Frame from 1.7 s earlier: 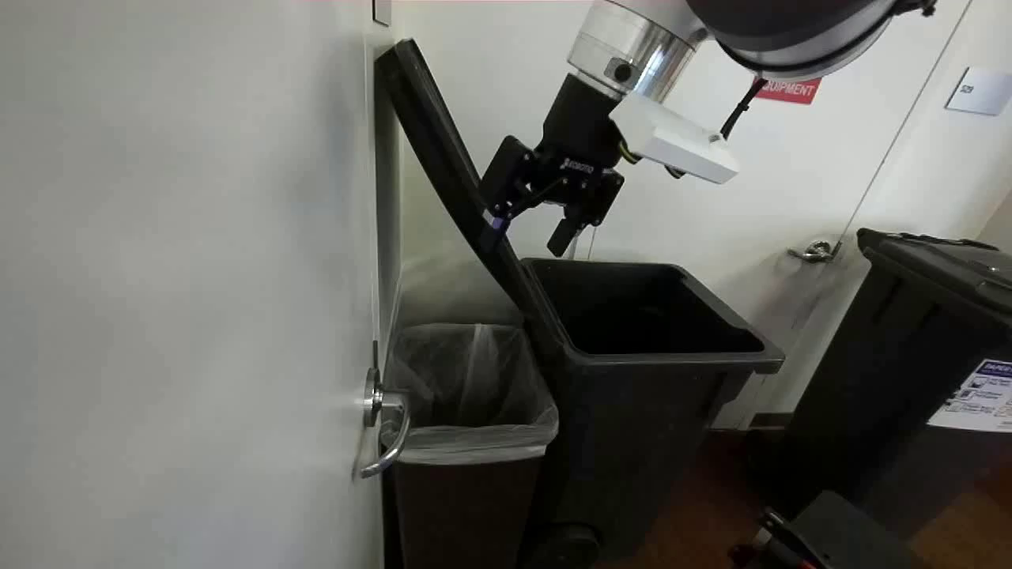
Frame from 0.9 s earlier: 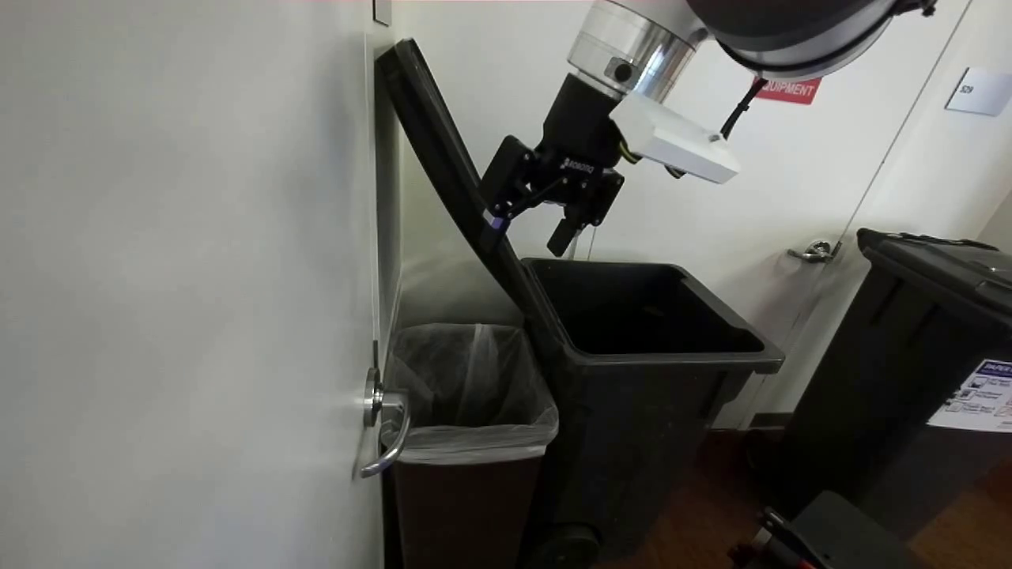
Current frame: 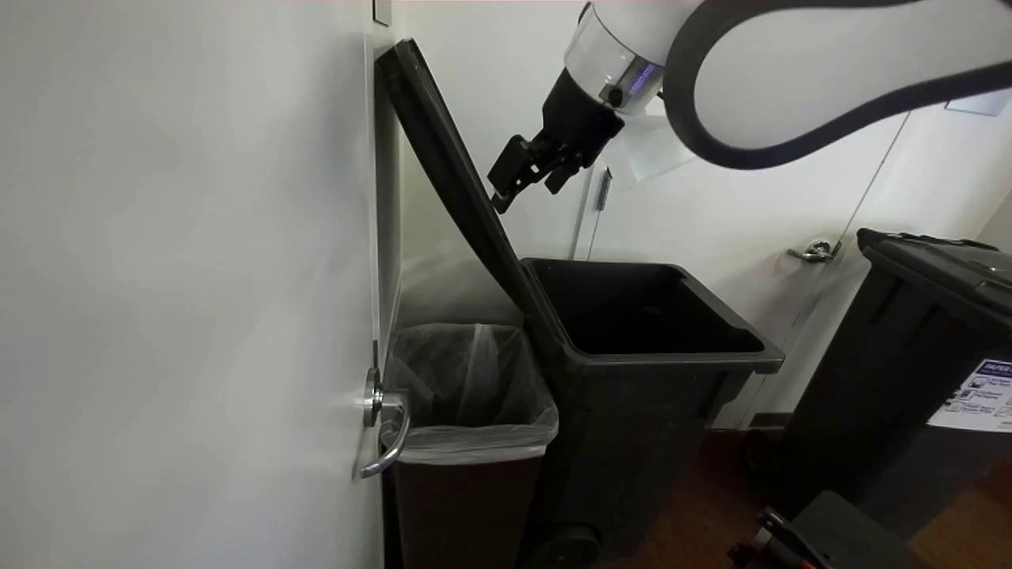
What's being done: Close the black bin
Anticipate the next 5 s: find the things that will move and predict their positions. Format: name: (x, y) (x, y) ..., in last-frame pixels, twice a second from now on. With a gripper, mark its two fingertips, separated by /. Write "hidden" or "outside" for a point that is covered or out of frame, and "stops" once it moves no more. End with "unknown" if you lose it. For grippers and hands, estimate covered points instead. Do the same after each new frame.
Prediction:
black bin lid: (465, 193) (465, 193) (465, 193) (465, 193) (465, 193) (465, 193) (465, 193) (467, 191) (475, 188) (519, 174) (545, 172)
gripper: (546, 185)/(498, 204) (530, 165)/(483, 185) (524, 159)/(479, 180) (503, 144)/(461, 168) (488, 149)/(452, 181) (468, 142)/(432, 175) (450, 148)/(415, 180) (435, 159)/(416, 175) (455, 151)/(434, 165) (518, 133)/(494, 139) (565, 130)/(540, 129)

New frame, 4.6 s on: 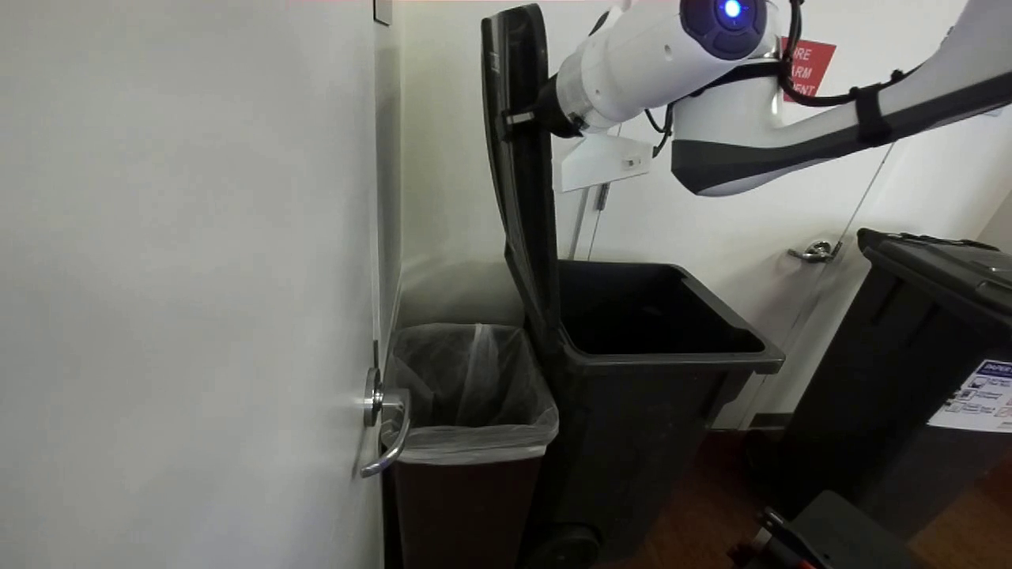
black bin lid: (528, 171) (549, 172) (571, 173) (589, 176) (600, 182) (611, 188) (623, 197) (634, 210) (641, 220) (644, 224) (645, 230)
gripper: (530, 132)/(505, 136) (572, 130)/(548, 128) (606, 132)/(584, 127) (624, 138)/(604, 130) (630, 141)/(610, 132) (650, 147)/(631, 136) (692, 171)/(677, 156) (709, 188)/(695, 171) (719, 199)/(705, 182) stops

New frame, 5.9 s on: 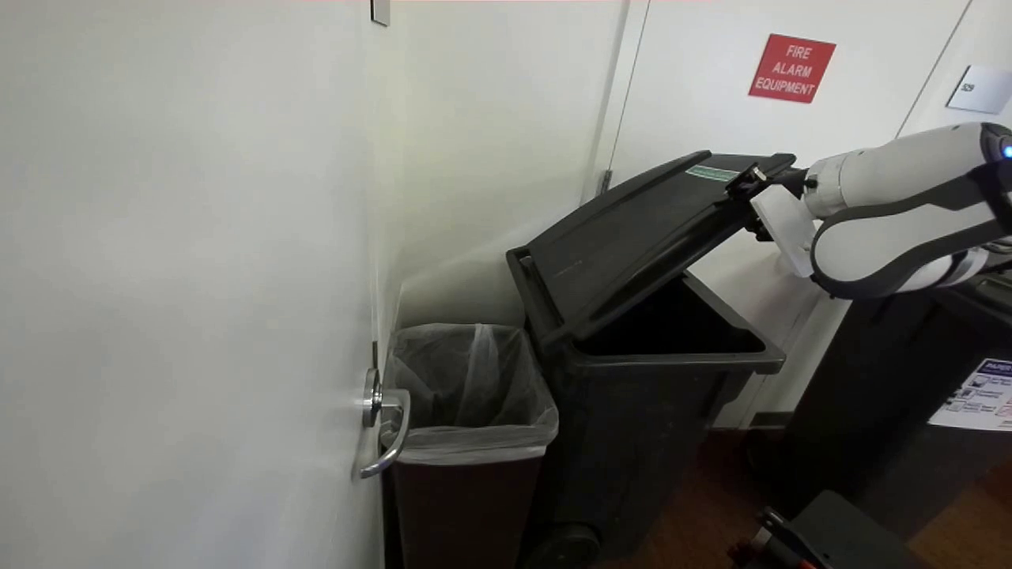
black bin lid: (648, 240) (649, 242) (650, 245) (649, 244) (649, 243) (651, 247) (653, 253) (654, 263) (652, 277) (649, 291) (647, 296)
gripper: (733, 220)/(721, 201) (736, 228)/(724, 209) (735, 230)/(724, 211) (735, 230)/(724, 211) (734, 224)/(722, 205) (738, 232)/(726, 213) (740, 240)/(729, 220) (745, 255)/(736, 235) (747, 276)/(740, 256) (740, 308)/(736, 288) (735, 320)/(733, 301)

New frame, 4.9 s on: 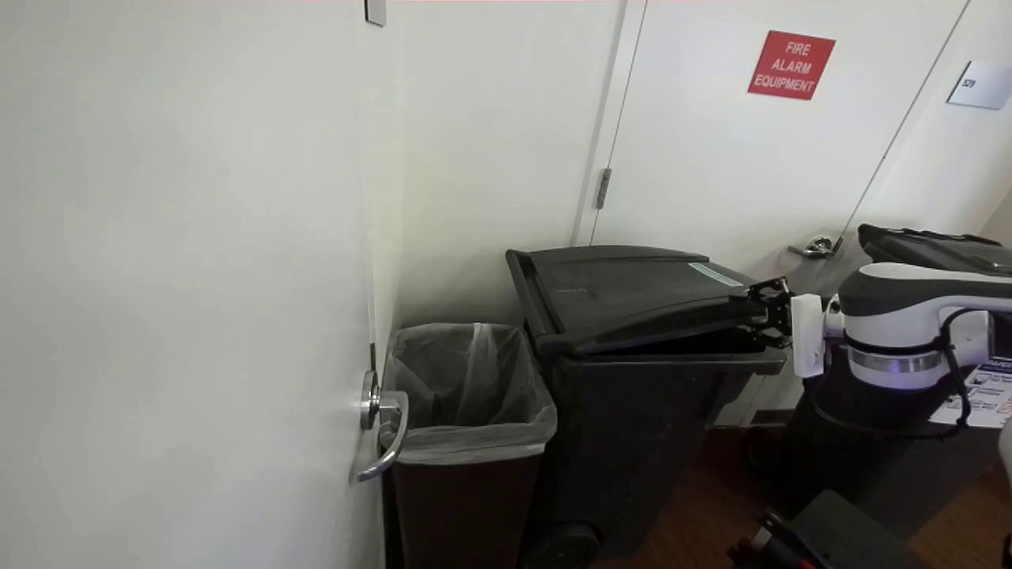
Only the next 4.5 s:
gripper: (735, 319)/(733, 300) (734, 322)/(733, 302) (732, 326)/(731, 307) (733, 322)/(733, 303) (733, 329)/(733, 305) (772, 371)/(770, 331) (766, 356)/(761, 315) (757, 357)/(741, 315) (767, 346)/(737, 309) (782, 333)/(742, 305)

